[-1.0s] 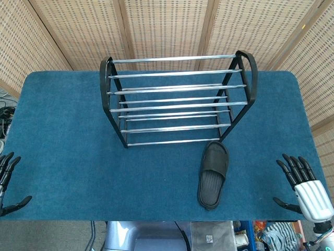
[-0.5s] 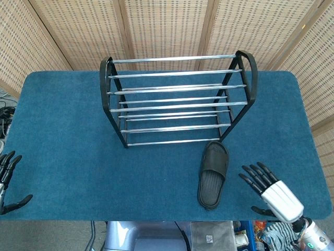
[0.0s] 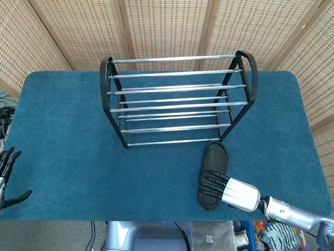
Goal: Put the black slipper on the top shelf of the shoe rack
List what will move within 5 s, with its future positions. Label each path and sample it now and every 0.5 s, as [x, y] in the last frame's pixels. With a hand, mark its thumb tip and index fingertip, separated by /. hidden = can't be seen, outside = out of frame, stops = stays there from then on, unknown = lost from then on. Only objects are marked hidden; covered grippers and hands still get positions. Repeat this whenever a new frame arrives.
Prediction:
black slipper: [213, 175] [213, 175] [213, 175] [213, 175] [214, 179] [220, 180] [222, 186] [214, 164] [209, 131] [201, 111] [201, 100]
left robot hand: [31, 191]/[20, 152] [35, 188]/[26, 149] [37, 187]/[28, 148] [36, 187]/[27, 147] [36, 187]/[28, 149] [36, 189]/[27, 149] [36, 190]/[27, 150] [37, 189]/[29, 149] [35, 186]/[26, 147] stops
right robot hand: [219, 204]/[199, 190] [211, 196]/[196, 188] [210, 195]/[196, 188] [208, 196]/[196, 190] [209, 200]/[200, 197] [215, 204]/[206, 202] [217, 217]/[209, 214] [207, 194]/[199, 191] [201, 159]/[192, 156] [192, 140]/[182, 137] [191, 134]/[179, 126]

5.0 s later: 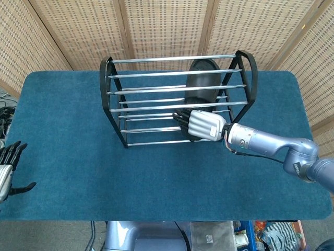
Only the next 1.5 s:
black slipper: [201, 99] [196, 103] stops
left robot hand: [35, 183]/[27, 144] [36, 184]/[27, 145] [36, 185]/[27, 145] [41, 186]/[33, 148]
right robot hand: [191, 133]/[179, 125] [192, 135]/[178, 127] [200, 149]/[187, 142] [256, 175]/[244, 146]

